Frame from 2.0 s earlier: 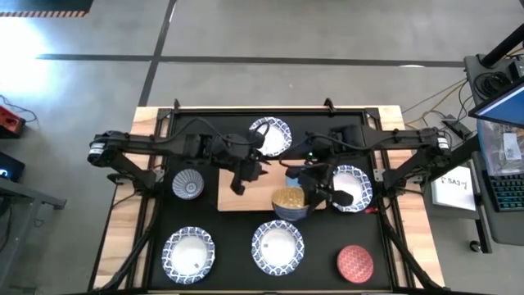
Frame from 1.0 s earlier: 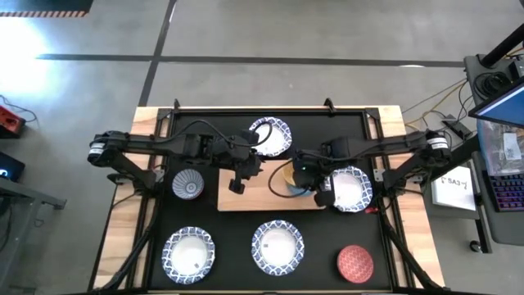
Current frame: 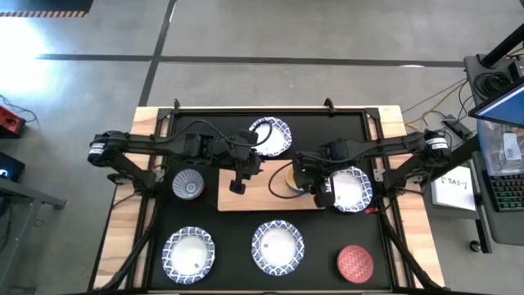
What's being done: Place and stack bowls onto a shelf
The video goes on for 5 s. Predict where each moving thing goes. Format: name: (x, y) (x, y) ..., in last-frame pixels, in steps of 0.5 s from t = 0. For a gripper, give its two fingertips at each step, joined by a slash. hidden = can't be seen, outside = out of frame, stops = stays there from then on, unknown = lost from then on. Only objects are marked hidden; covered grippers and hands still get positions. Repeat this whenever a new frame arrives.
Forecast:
left gripper: (264, 170)/(265, 161) (269, 171)/(271, 162) (244, 175)/(245, 166) (219, 179)/(219, 169) (206, 185)/(203, 174) (195, 190)/(190, 179) (194, 191)/(189, 181) (192, 193)/(188, 184) (191, 193)/(187, 186) (190, 188)/(188, 185) (190, 167)/(187, 164)

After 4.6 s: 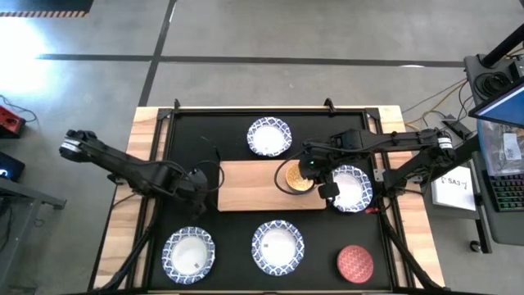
pink bowl with striped interior: hidden hidden (203, 140) (221, 139) (240, 154) (259, 174) (272, 190) (276, 203) (281, 215) (285, 222) (288, 225)
left gripper: (191, 185)/(188, 182) (189, 163)/(186, 159) (195, 149)/(192, 146) (212, 150)/(209, 146) (231, 165)/(230, 160) (251, 183)/(250, 178) (264, 200)/(264, 195) (265, 214)/(266, 209) (267, 228)/(269, 223) (271, 235)/(272, 230) (273, 237)/(274, 232)
right gripper: (310, 176)/(317, 187) (310, 176)/(317, 187) (310, 176)/(317, 187) (310, 177)/(316, 188) (308, 179)/(315, 189) (305, 183)/(314, 191) (303, 188)/(313, 195) (301, 196)/(312, 202) (299, 205)/(311, 208) (299, 212)/(312, 210) (299, 219)/(312, 211)

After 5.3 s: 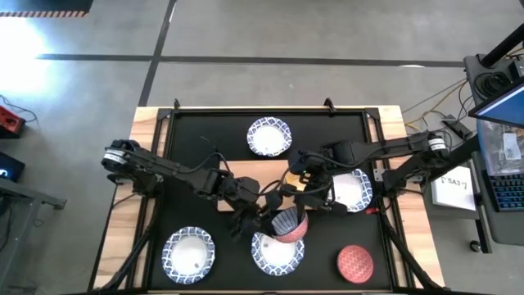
pink bowl with striped interior: (290, 225) (289, 227) (288, 225) (286, 220) (285, 218) (283, 218) (282, 219) (282, 220) (280, 216) (278, 211) (278, 210)
left gripper: (274, 236)/(276, 230) (273, 237)/(275, 231) (273, 236)/(275, 229) (273, 235)/(274, 225) (271, 231)/(273, 222) (269, 227)/(272, 218) (267, 226)/(271, 216) (267, 226)/(271, 216) (267, 221)/(271, 214) (265, 215)/(271, 208) (265, 213)/(272, 206)
right gripper: (298, 224)/(312, 212) (300, 225)/(311, 213) (300, 222)/(311, 212) (300, 218)/(310, 211) (298, 216)/(309, 208) (296, 215)/(308, 211) (295, 215)/(304, 221) (294, 215)/(302, 225) (293, 213)/(299, 223) (291, 210)/(296, 221) (291, 209)/(295, 218)

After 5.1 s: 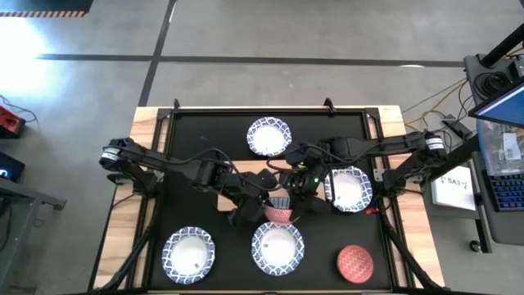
pink bowl with striped interior: (278, 210) (284, 212) (287, 188) (297, 176) (303, 170) (304, 172) stops
left gripper: (264, 214)/(272, 206) (259, 215)/(270, 199) (255, 212)/(267, 197) (255, 212)/(267, 197) (255, 212)/(267, 197) (255, 214)/(266, 199) (254, 214)/(265, 199) (254, 215)/(264, 200) (254, 216)/(264, 201) (252, 225)/(262, 212) (245, 226)/(254, 214)
right gripper: (291, 209)/(294, 217) (293, 211)/(295, 221) (292, 192)/(295, 201) (296, 182)/(299, 188) (299, 177)/(303, 183) (300, 181)/(302, 187) (300, 182)/(302, 189) (300, 183)/(302, 192) (303, 184)/(308, 197) (312, 196)/(318, 210) (320, 210)/(326, 223)

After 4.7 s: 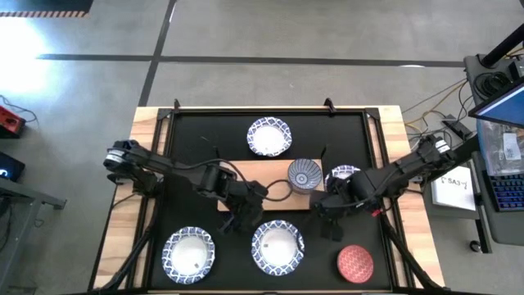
red patterned bowl: (355, 264) (355, 264) (355, 264) (355, 264) (355, 264) (355, 264) (355, 264) (347, 262) (309, 221) (309, 173) (309, 167)
left gripper: (251, 230)/(261, 218) (241, 224)/(250, 211) (229, 220)/(238, 208) (221, 221)/(231, 211) (219, 222)/(229, 212) (219, 222)/(228, 212) (222, 223)/(232, 212) (224, 224)/(233, 213) stops
right gripper: (317, 202)/(323, 216) (321, 215)/(328, 228) (329, 228)/(332, 240) (342, 245)/(333, 253) (345, 255)/(334, 259) (346, 261)/(335, 263) (342, 261)/(337, 263) (336, 260)/(331, 262) (305, 230)/(300, 234) (306, 184)/(303, 188) (304, 178)/(300, 183)

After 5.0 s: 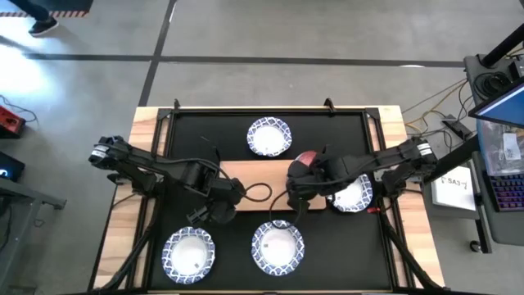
white plate with blue rim: (188, 255) (188, 255) (188, 255) (188, 255) (188, 255) (188, 255) (188, 255) (188, 255) (188, 255) (188, 255) (198, 265)
left gripper: (226, 224)/(236, 213) (227, 224)/(237, 214) (230, 222)/(240, 211) (233, 218)/(242, 206) (235, 215)/(245, 202) (225, 225)/(235, 214) (207, 232)/(216, 226) (198, 230)/(202, 231) (188, 227)/(188, 237) (189, 229)/(190, 234) (197, 239)/(197, 243)
right gripper: (304, 178)/(300, 183) (302, 180)/(298, 185) (302, 178)/(299, 185) (304, 171)/(301, 183) (305, 165)/(303, 178) (306, 165)/(304, 178) (307, 166)/(305, 180) stops

